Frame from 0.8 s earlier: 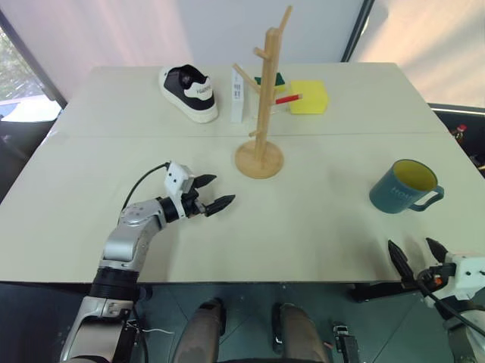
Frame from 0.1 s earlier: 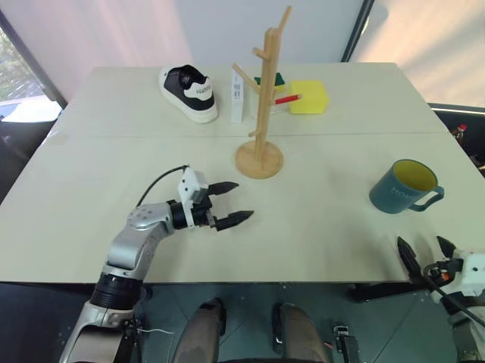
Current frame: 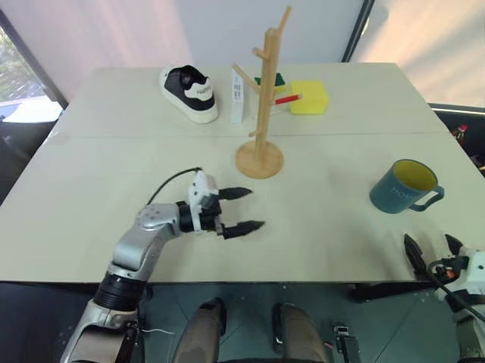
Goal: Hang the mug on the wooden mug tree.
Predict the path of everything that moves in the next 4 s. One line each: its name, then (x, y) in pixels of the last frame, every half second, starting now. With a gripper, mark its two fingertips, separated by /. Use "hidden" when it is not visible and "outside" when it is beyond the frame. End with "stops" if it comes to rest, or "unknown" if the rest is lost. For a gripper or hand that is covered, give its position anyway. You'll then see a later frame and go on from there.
teal mug with yellow-green interior: (405, 186) (402, 185) (399, 183) (394, 186) (328, 161) (297, 138) (279, 120) (264, 128) (272, 126)
left gripper: (252, 191)/(265, 222) (268, 196)/(278, 231) (283, 201)/(291, 240) (278, 196)/(287, 232) (239, 169)/(253, 199) (216, 153)/(233, 180) (201, 143)/(221, 169) (199, 141)/(220, 167) (192, 140)/(216, 161)
right gripper: (405, 234)/(445, 234) (407, 216)/(439, 216) (408, 199)/(433, 199) (408, 194)/(418, 192) (344, 149)/(348, 142) (310, 120)/(312, 113) (289, 102)/(291, 95) (276, 113)/(281, 92) (319, 88)/(339, 66)

